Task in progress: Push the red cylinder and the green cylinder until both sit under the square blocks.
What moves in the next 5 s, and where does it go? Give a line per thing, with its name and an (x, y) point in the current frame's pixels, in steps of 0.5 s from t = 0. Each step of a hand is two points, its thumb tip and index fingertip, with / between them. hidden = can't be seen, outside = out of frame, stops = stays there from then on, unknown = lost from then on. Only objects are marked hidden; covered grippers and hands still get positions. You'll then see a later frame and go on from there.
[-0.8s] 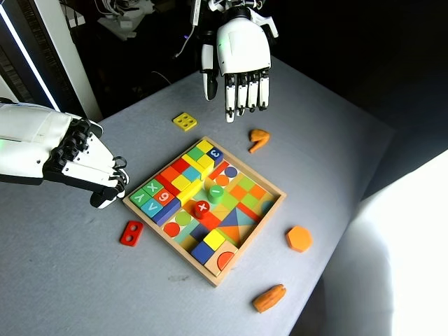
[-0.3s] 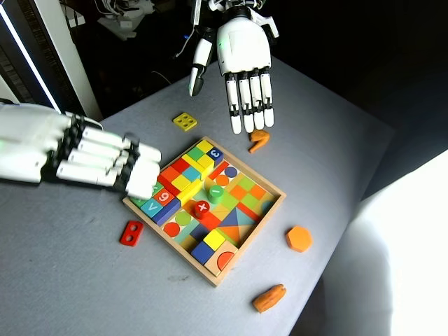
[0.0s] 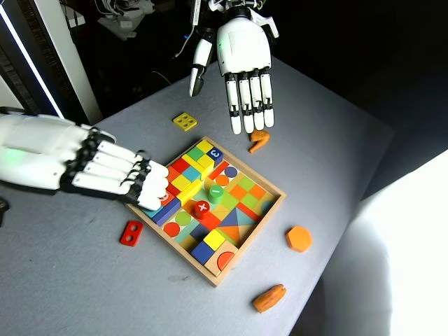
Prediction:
left robot hand: (127, 183)/(167, 171) (168, 192)/(201, 195) (188, 197)/(220, 206) (195, 201)/(233, 207) (196, 203)/(237, 207) (196, 205)/(224, 208) (188, 208)/(209, 211) (177, 212)/(197, 216) (165, 216)/(186, 221) (161, 210)/(192, 215) (173, 198)/(207, 201)
right robot hand: (193, 96)/(237, 133) (194, 96)/(239, 134) (192, 98)/(235, 135) (189, 98)/(231, 136) (185, 98)/(227, 137) (183, 98)/(225, 137) (184, 98)/(226, 137) (186, 98)/(228, 136) (188, 97)/(231, 136) (201, 98)/(246, 135) (218, 100)/(264, 132)

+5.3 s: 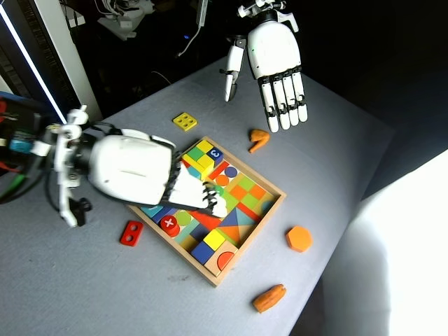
green cylinder with white dash: (216, 194) (216, 194) hidden hidden hidden hidden hidden (182, 215) stops
left robot hand: (182, 190)/(216, 192) (205, 183)/(244, 181) (208, 189)/(238, 189) (208, 190)/(230, 192) (206, 190)/(225, 193) (195, 193)/(218, 196) (184, 197)/(211, 199) (169, 198)/(201, 198) (139, 188)/(176, 185) (115, 180)/(155, 174) (111, 179)/(149, 172)
right robot hand: (227, 101)/(274, 131) (223, 102)/(270, 133) (229, 103)/(276, 131) (228, 103)/(275, 131) (225, 102)/(272, 132) (225, 103)/(272, 134) (225, 103)/(272, 135) (225, 104)/(273, 136) (229, 105)/(278, 135) (234, 106)/(284, 133) (237, 108)/(290, 132)

